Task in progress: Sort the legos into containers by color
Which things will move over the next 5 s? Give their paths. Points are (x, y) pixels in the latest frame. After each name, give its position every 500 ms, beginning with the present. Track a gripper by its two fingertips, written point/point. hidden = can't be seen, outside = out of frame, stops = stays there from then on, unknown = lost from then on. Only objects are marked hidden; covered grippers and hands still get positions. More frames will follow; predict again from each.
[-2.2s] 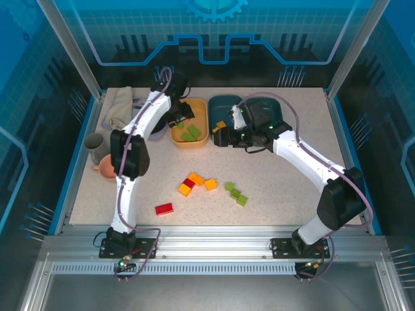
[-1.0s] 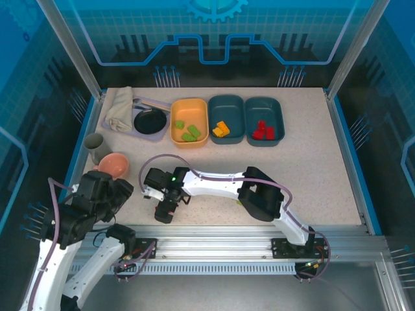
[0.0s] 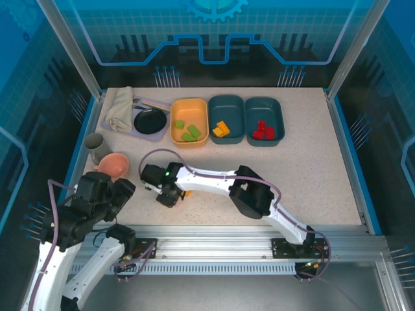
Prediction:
green lego brick: hidden hidden (230, 187) (230, 187) (230, 187) (230, 187) (230, 187) (230, 185) (228, 179) (205, 131) (196, 117)
robot's left gripper: (119, 202)/(131, 187) (159, 173)/(171, 161) (196, 140)/(208, 130) (213, 126)/(226, 117) (212, 131)/(226, 123) (209, 168)/(223, 159) (221, 189)/(234, 177) (225, 193)/(233, 184) (226, 183)/(230, 179) (193, 124)/(197, 120) (193, 122)/(197, 119)
robot's right gripper: (169, 201)/(172, 195) (219, 125)/(225, 123) (255, 113)/(260, 114) (250, 114)/(259, 116) (249, 102)/(261, 105) (245, 136)/(261, 138) (248, 185)/(263, 184) (248, 186)/(263, 186) (245, 185)/(260, 184) (220, 156)/(233, 154) (206, 132)/(220, 131)

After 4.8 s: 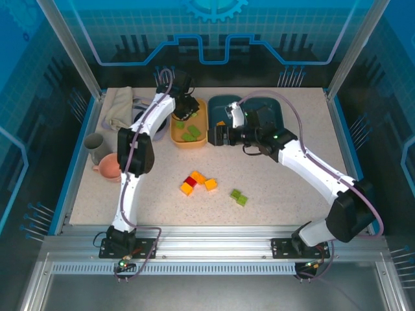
green lego brick: (193, 114) (199, 122) stops
yellow lego brick: (211, 185) (211, 185) (211, 185) (211, 185) (212, 180) (217, 157) (222, 135) (226, 117) stops
long yellow lego brick: (223, 128) (223, 128) (223, 128) (223, 128) (223, 128) (223, 128) (223, 128) (224, 128) (228, 129) (231, 131) (233, 132)
robot's left gripper: (191, 116)/(195, 112) (193, 126)/(200, 120) (181, 118)/(192, 108) (157, 167)/(172, 155) (161, 176)/(176, 166) (170, 168)/(185, 157) (186, 142)/(200, 131) (193, 128)/(207, 117) (191, 133)/(205, 123) (202, 160)/(217, 151) (220, 201)/(236, 190)
robot's right gripper: (207, 136)/(221, 134) (208, 135)/(222, 134) (204, 169)/(219, 160) (204, 193)/(220, 183) (206, 188)/(215, 183) (214, 162)/(223, 159) (222, 123)/(231, 122) (222, 115)/(230, 116) (219, 115)/(231, 116) (232, 117)/(247, 118) (244, 185)/(260, 181)

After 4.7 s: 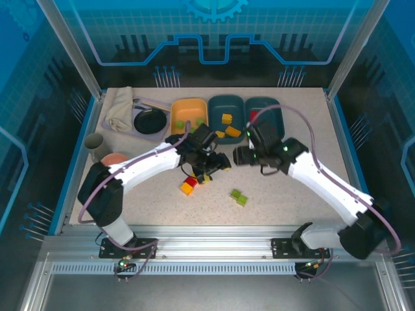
green lego brick: (235, 194) (235, 194) (235, 193) (235, 192) (199, 144) (187, 122) (186, 119) (188, 120) stops
robot's left gripper: (212, 179)/(227, 170) (225, 206)/(239, 194) (231, 201)/(240, 191) (232, 197)/(237, 191) (199, 150)/(204, 144) (189, 117)/(194, 112) (187, 125)/(195, 117) (182, 108)/(192, 97) (162, 164)/(175, 152) (153, 185)/(165, 172) (153, 186)/(164, 173)
robot's right gripper: (238, 155)/(253, 154) (251, 189)/(267, 185) (255, 194)/(271, 191) (254, 194)/(271, 191) (231, 183)/(247, 179) (216, 134)/(231, 136) (213, 122)/(227, 125) (206, 148)/(222, 145) (204, 183)/(216, 171) (197, 187)/(208, 176) (199, 182)/(204, 177)

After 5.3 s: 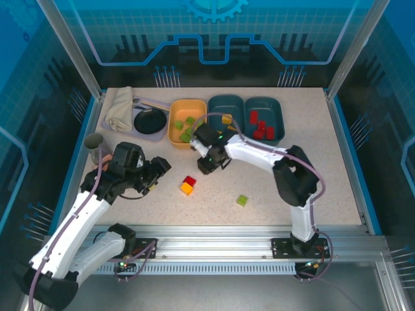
green lego brick: (242, 200) (242, 200) (242, 200) (242, 200) (242, 200) (242, 200) hidden hidden hidden (182, 119) (182, 118)
robot's left gripper: (157, 181)/(169, 169) (175, 142)/(188, 131) (186, 135)/(199, 124) (182, 137)/(196, 127) (185, 158)/(201, 153) (222, 193)/(237, 197) (235, 197)/(250, 203) (236, 200)/(243, 203) (221, 172)/(228, 173) (185, 128)/(192, 126) (179, 115)/(185, 111)
robot's right gripper: (205, 169)/(210, 165) (215, 123)/(221, 123) (212, 125)/(221, 126) (212, 112)/(224, 112) (219, 150)/(231, 147) (257, 180)/(272, 173) (265, 183)/(282, 179) (265, 183)/(282, 179) (250, 179)/(267, 174) (207, 152)/(223, 148) (203, 134)/(218, 132)

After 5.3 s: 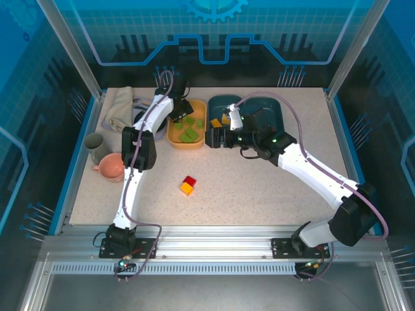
small red lego brick: (189, 182) (189, 182) (190, 182) (192, 182) (193, 182) hidden hidden hidden (261, 120) stops
yellow lego brick: (186, 189) (186, 189) (188, 189) (191, 190) (193, 192) stops
robot's left gripper: (179, 119)/(187, 114) (172, 112)/(183, 104) (150, 158)/(161, 149) (142, 173)/(154, 163) (143, 174)/(154, 164) (146, 177)/(157, 166) (151, 193)/(162, 181) (180, 172)/(191, 162) (199, 141)/(210, 131) (200, 142)/(212, 133) (172, 171)/(186, 162)
robot's right gripper: (206, 137)/(221, 135) (203, 149)/(220, 147) (184, 172)/(201, 168) (181, 181)/(198, 173) (187, 186)/(199, 179) (191, 184)/(198, 180) (194, 180)/(199, 176) (240, 129)/(247, 129) (260, 117)/(265, 119) (256, 114)/(268, 118) (209, 136)/(226, 131)

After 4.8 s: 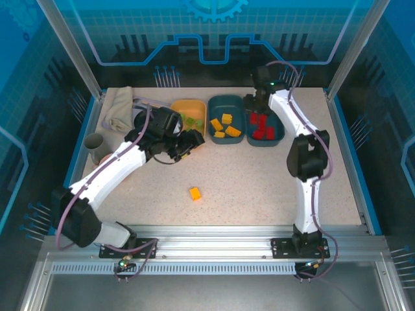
yellow lego brick: (195, 194) (195, 194) (195, 194) hidden hidden hidden hidden (220, 109) stops
robot's left gripper: (190, 152)/(202, 143) (153, 191)/(167, 181) (145, 202)/(159, 191) (145, 202)/(158, 191) (168, 177)/(181, 166) (180, 138)/(192, 126) (183, 130)/(194, 119) (178, 138)/(192, 126) (151, 160)/(171, 150) (125, 164)/(148, 159) (130, 147)/(152, 145)
robot's right gripper: (246, 110)/(259, 112) (194, 186)/(211, 175) (193, 201)/(207, 192) (194, 193)/(199, 190) (213, 133)/(220, 132) (219, 112)/(225, 112) (219, 107)/(230, 109) (219, 109)/(230, 111) (249, 136)/(273, 140) (275, 156)/(299, 155) (273, 147)/(295, 146)

